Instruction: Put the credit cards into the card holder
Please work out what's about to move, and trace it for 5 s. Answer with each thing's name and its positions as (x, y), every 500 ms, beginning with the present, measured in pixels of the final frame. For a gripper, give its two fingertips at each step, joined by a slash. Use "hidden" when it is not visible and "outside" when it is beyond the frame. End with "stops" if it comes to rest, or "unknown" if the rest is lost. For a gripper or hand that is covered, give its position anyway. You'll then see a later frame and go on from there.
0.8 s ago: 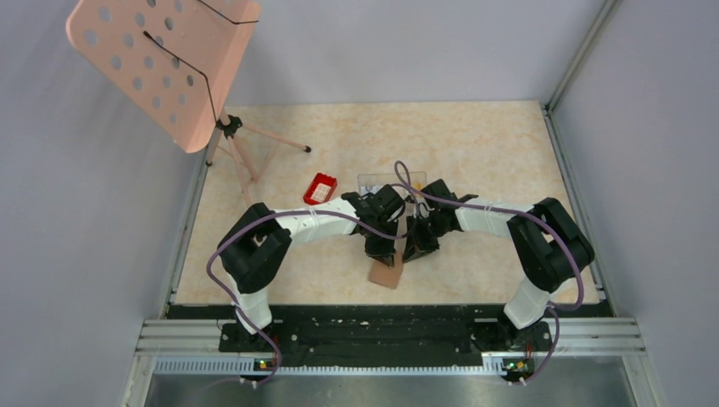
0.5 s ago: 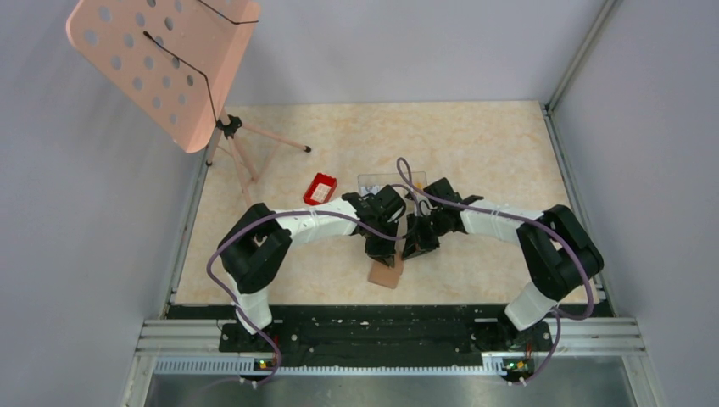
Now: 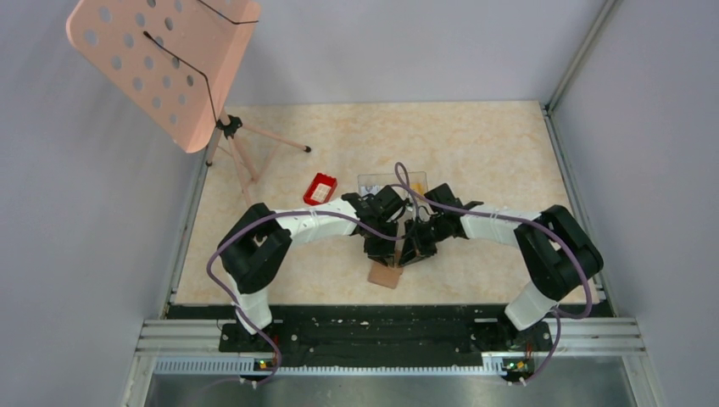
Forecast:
pink perforated music stand: (180, 85) (180, 85) (180, 85) (180, 85) (180, 85) (180, 85) (180, 85) (180, 85) (179, 85) (177, 85) (153, 79)
robot's left gripper: (388, 264)/(393, 264) (389, 264)/(393, 264) (391, 267)/(392, 267) (390, 266)/(390, 266) (388, 267)/(388, 267) (388, 267)/(388, 267) (375, 255)/(399, 254) (337, 238)/(357, 225) (285, 210)/(312, 200) (251, 204)/(282, 197) (247, 200)/(276, 195)
robot's right gripper: (398, 265)/(398, 265) (400, 268)/(400, 268) (399, 268)/(399, 268) (396, 265)/(396, 265) (394, 266)/(394, 266) (394, 267)/(394, 267) (394, 251)/(400, 250) (424, 210)/(444, 219) (459, 203)/(487, 211) (482, 208)/(514, 215) (492, 200)/(524, 208)

